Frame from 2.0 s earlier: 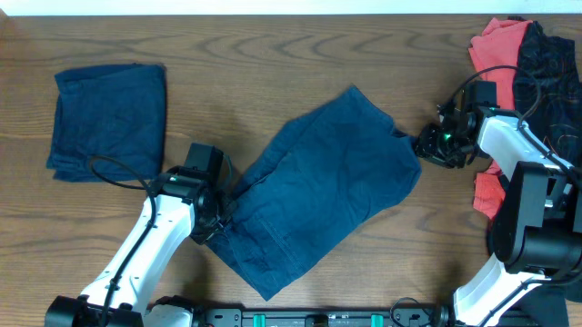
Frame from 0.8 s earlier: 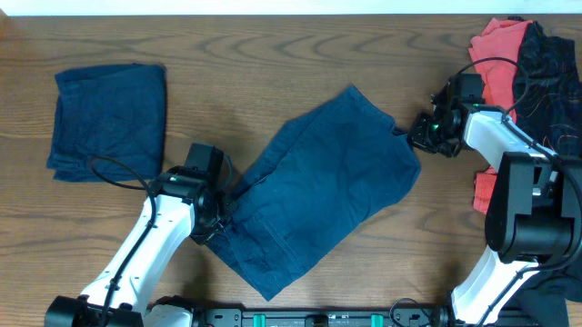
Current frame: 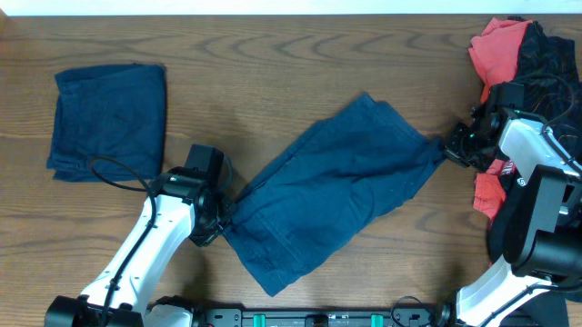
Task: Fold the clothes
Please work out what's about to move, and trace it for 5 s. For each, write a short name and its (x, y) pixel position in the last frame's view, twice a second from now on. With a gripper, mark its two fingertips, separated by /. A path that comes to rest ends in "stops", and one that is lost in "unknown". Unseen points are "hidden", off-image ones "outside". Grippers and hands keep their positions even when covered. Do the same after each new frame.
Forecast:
navy blue shorts: (329, 190) (329, 186) (328, 180) (327, 174) (327, 174) (330, 174) (330, 176) (317, 170) (303, 160) (301, 156) (301, 151)
robot's left gripper: (219, 226)/(220, 225) (218, 209)/(219, 209) (224, 179)/(224, 178) (192, 180)/(229, 161) (210, 194)/(246, 176) (229, 207)/(262, 189) (246, 209)/(246, 208) (229, 177)/(230, 177) (240, 135)/(241, 134) (243, 129)/(244, 129) (238, 128)/(239, 127)
robot's right gripper: (448, 154)/(448, 154) (449, 165)/(449, 165) (446, 177)/(446, 177) (435, 171)/(451, 181) (457, 137)/(481, 150) (402, 141)/(421, 143) (372, 155)/(389, 153) (345, 181)/(345, 181) (311, 198)/(311, 198) (327, 192)/(327, 191) (384, 173)/(384, 173)

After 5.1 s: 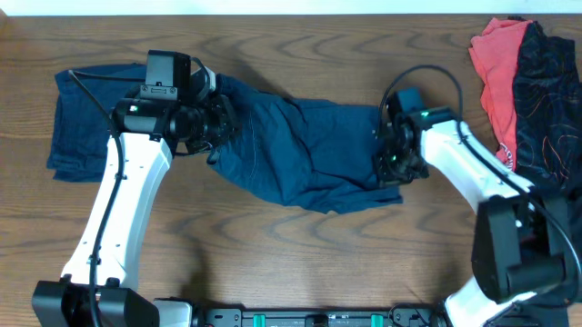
navy blue shorts: (300, 150) (318, 145) (336, 156) (338, 154) (339, 153) (339, 153) (340, 158) (345, 160) stops
robot's left gripper: (238, 126)/(239, 126) (280, 118)/(281, 118) (340, 142)/(341, 142) (339, 147)/(374, 139) (271, 114)/(306, 102) (271, 138)/(293, 131) (280, 179)/(302, 175) (271, 199)/(285, 198) (261, 87)/(296, 85) (274, 127)/(305, 126) (290, 160)/(293, 160)
robot's right gripper: (385, 181)/(385, 181) (380, 191)/(380, 191) (377, 192)/(377, 192) (375, 193)/(377, 193) (416, 148)/(419, 148) (366, 172)/(366, 172) (367, 191)/(367, 191) (394, 157)/(395, 157) (403, 164)/(418, 165) (395, 181)/(415, 186) (398, 168)/(398, 168)

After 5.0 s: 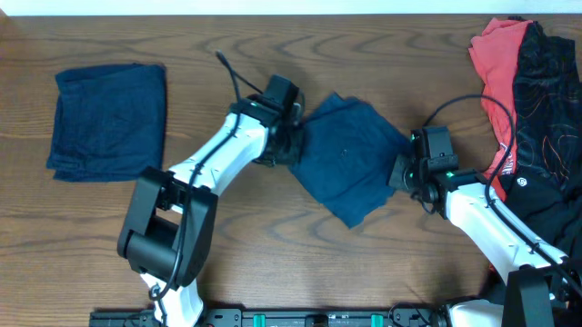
navy blue shorts: (349, 158) (348, 151) (346, 151) (346, 151) (346, 151) (284, 131) (137, 81) (120, 97) (113, 117) stops
robot's left gripper: (290, 160)/(293, 160) (290, 167)/(301, 169) (284, 112)/(322, 121) (293, 132)/(326, 142) (310, 140)/(322, 144) (269, 106)/(272, 106) (109, 70)/(112, 68) (79, 117)/(81, 114) (64, 147)/(84, 109) (127, 116)/(158, 91) (193, 164)/(233, 153)
robot's right gripper: (398, 168)/(398, 168) (392, 137)/(399, 138) (386, 156)/(413, 161) (386, 162)/(415, 168) (387, 166)/(416, 173) (397, 168)/(428, 176) (402, 168)/(434, 177) (402, 170)/(435, 179) (400, 170)/(437, 179) (395, 145)/(437, 155) (401, 157)/(446, 165)

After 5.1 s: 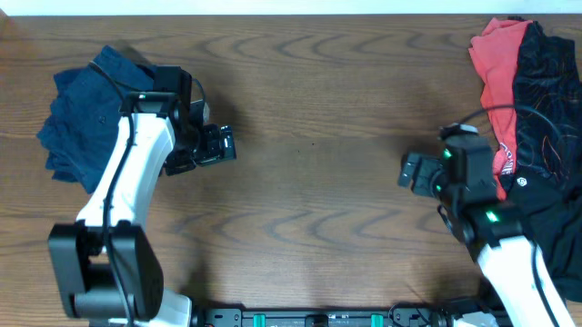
robot's left gripper: (192, 167)/(233, 156) (168, 166)/(219, 163) (152, 179)/(205, 177) (156, 197)/(208, 194) (157, 210)/(209, 207) (158, 211)/(209, 207) (158, 211)/(209, 207) (158, 211)/(209, 207) (151, 217)/(202, 210) (153, 197)/(198, 188) (150, 189)/(196, 181)
robot's right gripper: (407, 159)/(452, 168) (451, 172)/(503, 186) (450, 186)/(503, 199) (448, 204)/(501, 217) (449, 195)/(503, 205) (431, 174)/(487, 171) (417, 185)/(468, 179) stops

